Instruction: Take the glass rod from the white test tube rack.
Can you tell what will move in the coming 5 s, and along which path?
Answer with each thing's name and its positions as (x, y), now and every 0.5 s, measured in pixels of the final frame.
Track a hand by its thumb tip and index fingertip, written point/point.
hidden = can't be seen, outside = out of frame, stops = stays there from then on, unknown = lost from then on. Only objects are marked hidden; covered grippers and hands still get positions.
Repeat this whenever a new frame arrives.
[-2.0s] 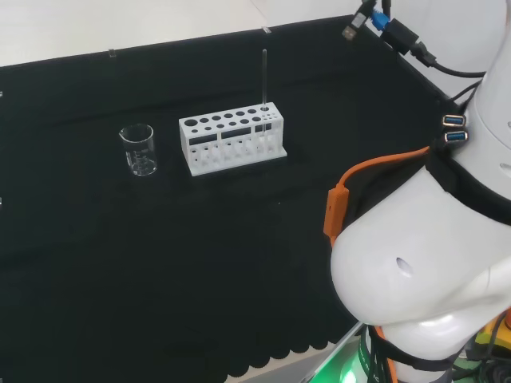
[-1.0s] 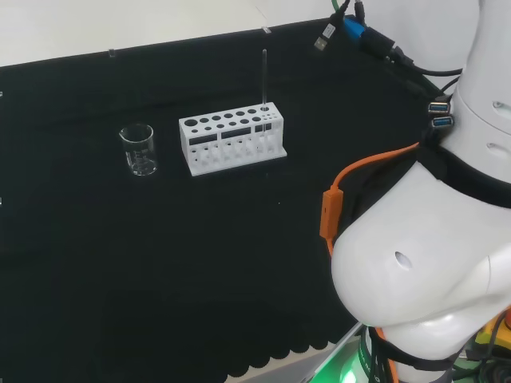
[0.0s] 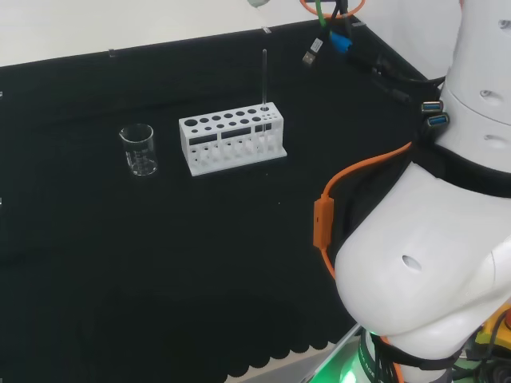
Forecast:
robot hand: (255, 2)/(270, 0) (250, 15)/(266, 4) (245, 28)/(261, 7) (245, 41)/(263, 19) (247, 53)/(262, 32) (244, 64)/(259, 43) (249, 69)/(260, 49) (259, 73)/(262, 56) stops

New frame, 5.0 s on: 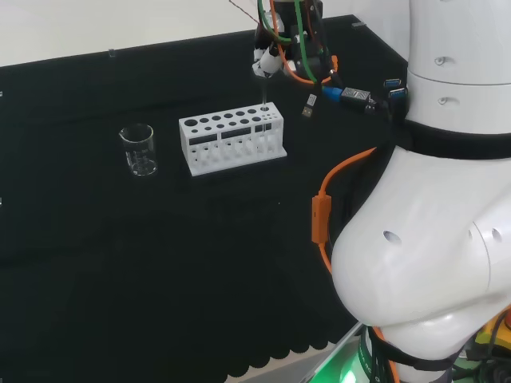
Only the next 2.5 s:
clear glass rod: (264, 97) (265, 95) (266, 86) (267, 70) (268, 54) (266, 45)
robot hand: (260, 70)/(260, 59) (262, 71)/(261, 61) (263, 65)/(261, 55) (264, 50)/(262, 40) (265, 34)/(264, 24) (263, 25)/(261, 14)

